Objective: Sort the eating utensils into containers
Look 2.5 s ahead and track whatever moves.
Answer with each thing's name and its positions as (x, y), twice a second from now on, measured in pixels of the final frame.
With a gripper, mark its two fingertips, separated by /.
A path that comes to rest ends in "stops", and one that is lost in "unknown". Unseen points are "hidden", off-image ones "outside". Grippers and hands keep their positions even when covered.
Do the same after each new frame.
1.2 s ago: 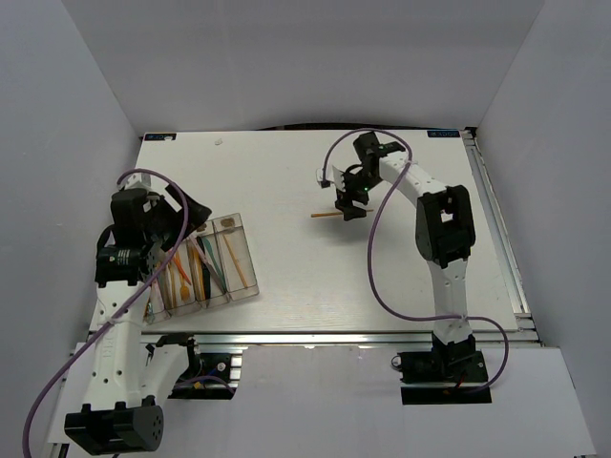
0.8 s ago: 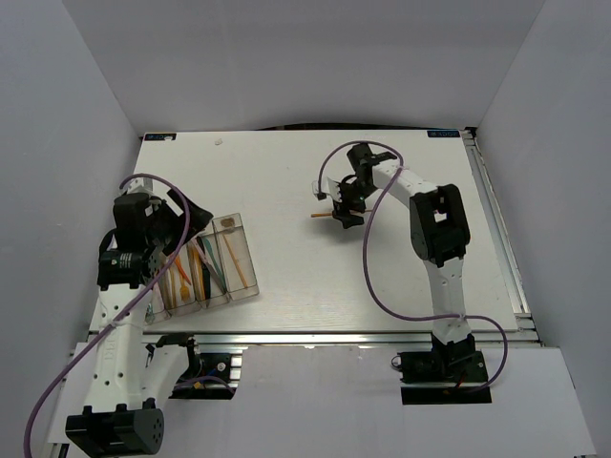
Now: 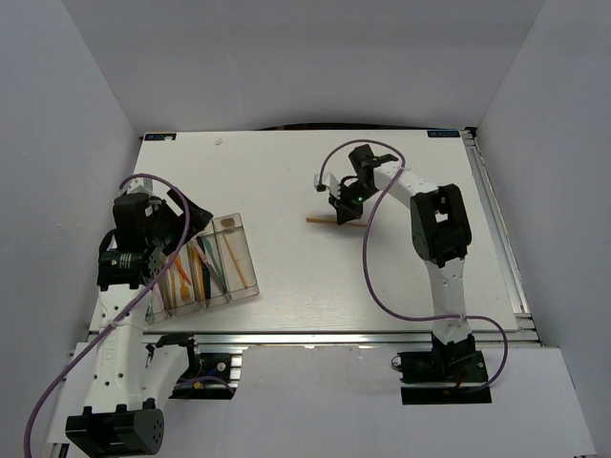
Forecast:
orange chopstick: (337, 222) (269, 250) (237, 251) (234, 260) stops
robot's left gripper: (187, 232)/(209, 214) (185, 231)/(208, 214) (182, 235)/(205, 217) (180, 234)/(203, 215) (182, 221)/(207, 204) (198, 198)/(221, 189)
robot's right gripper: (337, 223)/(337, 223) (256, 254)/(256, 254) (237, 251)/(237, 251) (229, 248)/(234, 249) (245, 214)/(259, 203) (355, 153)/(373, 136)

